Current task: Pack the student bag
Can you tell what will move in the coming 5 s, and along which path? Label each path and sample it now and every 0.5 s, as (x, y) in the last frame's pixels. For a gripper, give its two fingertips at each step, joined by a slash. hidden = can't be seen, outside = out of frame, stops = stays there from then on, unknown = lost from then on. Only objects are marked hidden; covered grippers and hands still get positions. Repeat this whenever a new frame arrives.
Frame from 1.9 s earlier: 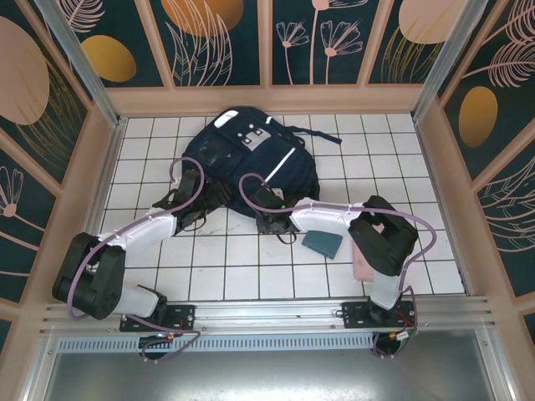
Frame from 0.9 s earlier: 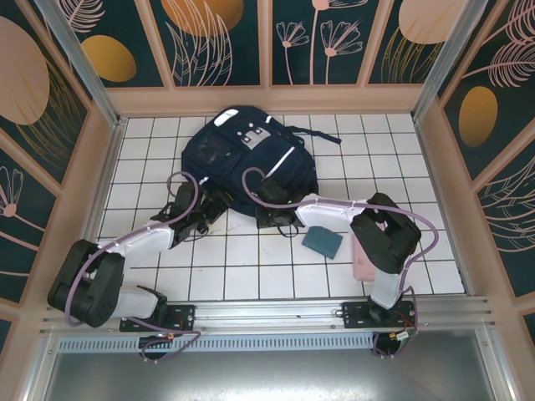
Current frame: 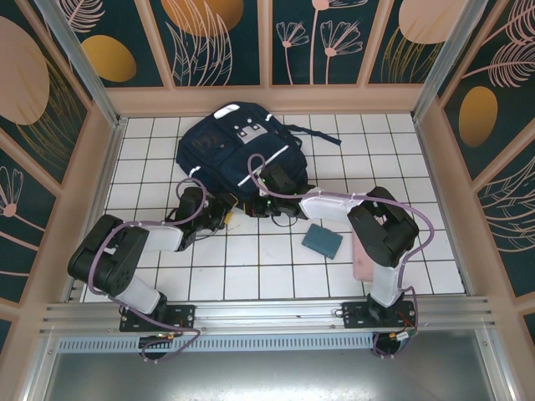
left gripper: (236, 200)/(229, 217) (236, 198)/(230, 215) (237, 199)/(232, 212) (237, 201)/(233, 208) (226, 191)/(224, 195) (219, 187)/(216, 195) (217, 192)/(211, 208) (217, 198)/(211, 212) (217, 202)/(213, 210) (215, 204)/(213, 208) (211, 204)/(209, 207)
right gripper: (246, 203)/(246, 213) (246, 209)/(246, 218) (253, 213)/(253, 221) (274, 207)/(275, 216) (277, 199)/(277, 208) (260, 199)/(262, 208) (243, 202)/(246, 211) (241, 209)/(244, 219) (263, 203)/(265, 213) (290, 181)/(291, 190) (294, 168)/(295, 178)

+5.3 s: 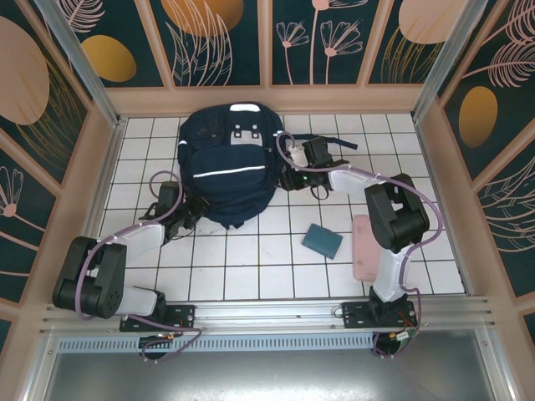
navy backpack: (232, 161) (232, 161) (232, 161) (232, 161) (231, 161) (227, 160) (224, 161) (224, 162) (227, 164) (233, 169) (238, 172)
left gripper: (208, 203)/(206, 206) (217, 181)/(220, 192) (261, 182)/(261, 193) (273, 189)/(271, 202) (264, 190)/(262, 199) (251, 188)/(250, 193) (244, 189)/(242, 194) (243, 190)/(242, 195) (247, 190)/(244, 198) (254, 186)/(250, 199) (255, 182)/(253, 194)
right gripper: (280, 176)/(283, 186) (288, 176)/(289, 186) (300, 178)/(308, 191) (303, 181)/(315, 198) (297, 180)/(304, 193) (278, 177)/(280, 187) (259, 179)/(264, 190) (257, 177)/(262, 186) (269, 171)/(273, 180) (279, 165)/(281, 174) (276, 160)/(279, 171)

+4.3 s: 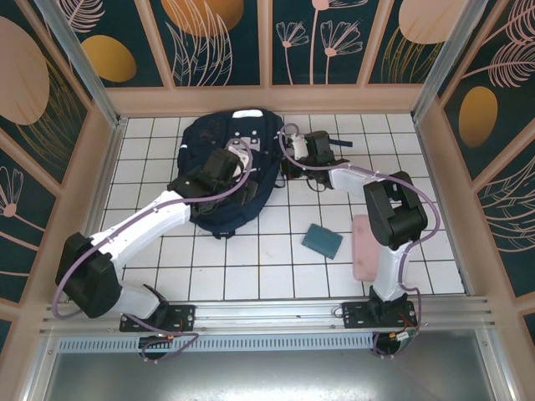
navy backpack: (231, 168) (236, 171) (241, 173) (242, 174) (241, 174) (240, 172) stops
left gripper: (253, 188)/(249, 200) (255, 183)/(252, 196) (256, 179)/(254, 191) (247, 177)/(246, 189) (238, 181)/(238, 189) (235, 183)/(235, 188) (235, 183)/(235, 188) (234, 183)/(234, 188) (233, 182)/(233, 187) (233, 182)/(233, 187) (233, 178)/(233, 187)
right gripper: (281, 166)/(283, 175) (277, 162)/(280, 172) (273, 158)/(277, 169) (271, 158)/(276, 169) (269, 162)/(275, 173) (272, 161)/(277, 171) (276, 160)/(279, 169) (271, 163)/(276, 174) (275, 161)/(279, 171) (282, 151)/(284, 161) (277, 148)/(280, 160)

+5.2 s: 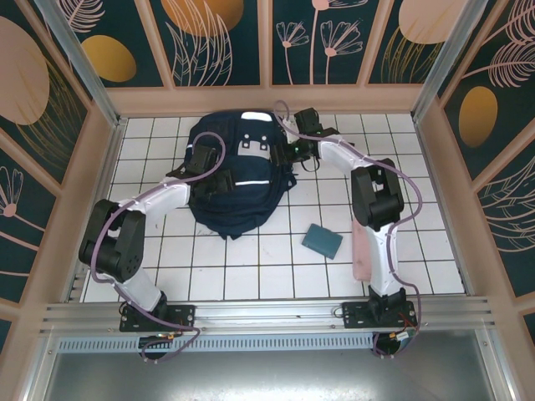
left gripper: (232, 175)/(233, 186) (239, 173)/(240, 183) (245, 170)/(245, 179) (246, 167)/(247, 176) (250, 161)/(251, 170) (252, 158)/(253, 165) (252, 158)/(253, 165) (252, 155)/(253, 163) (252, 152)/(253, 160) (254, 148)/(255, 156) (239, 154)/(242, 164)
right gripper: (273, 150)/(276, 163) (271, 162)/(275, 174) (269, 171)/(275, 182) (271, 169)/(276, 180) (273, 166)/(278, 176) (271, 169)/(276, 179) (271, 173)/(276, 182) (268, 185)/(273, 194) (265, 200)/(268, 207) (266, 194)/(268, 204) (261, 185)/(274, 196)

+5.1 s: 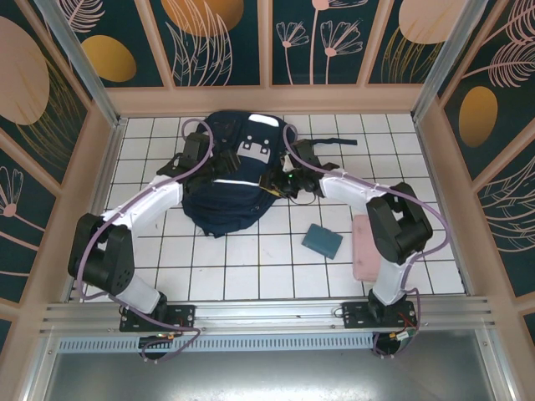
navy backpack: (236, 169) (235, 168) (233, 167) (231, 166) (231, 165) (231, 164) (232, 164) (237, 163) (244, 161) stops
left gripper: (236, 156)/(239, 166) (242, 172)/(245, 183) (249, 188)/(251, 199) (249, 196)/(250, 206) (249, 197)/(249, 205) (246, 199)/(246, 205) (239, 200)/(239, 205) (221, 204)/(221, 209) (202, 200)/(202, 206) (212, 191)/(212, 199) (227, 180)/(227, 193)
right gripper: (260, 183)/(275, 195) (256, 183)/(269, 194) (252, 184)/(264, 192) (247, 178)/(258, 186) (246, 176)/(257, 183) (247, 176)/(257, 183) (249, 176)/(259, 184) (259, 173)/(268, 179) (274, 163)/(282, 170) (275, 163)/(286, 173) (275, 162)/(290, 176)

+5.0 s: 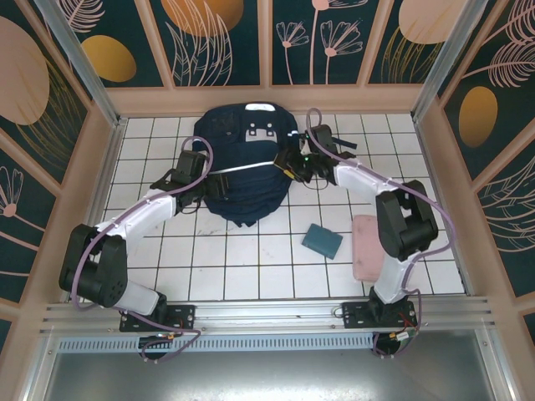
left gripper: (227, 180)/(227, 193) (221, 179)/(222, 190) (222, 180)/(224, 191) (226, 180)/(228, 191) (232, 185)/(233, 196) (234, 187)/(234, 198) (235, 186)/(235, 197) (236, 186)/(237, 196) (235, 187)/(235, 196) (229, 191)/(229, 196) (214, 194)/(214, 199)
right gripper: (275, 162)/(290, 176) (253, 171)/(266, 191) (256, 175)/(264, 194) (260, 170)/(266, 183) (260, 162)/(266, 172) (258, 158)/(265, 168) (257, 157)/(264, 167) (258, 157)/(264, 167) stops

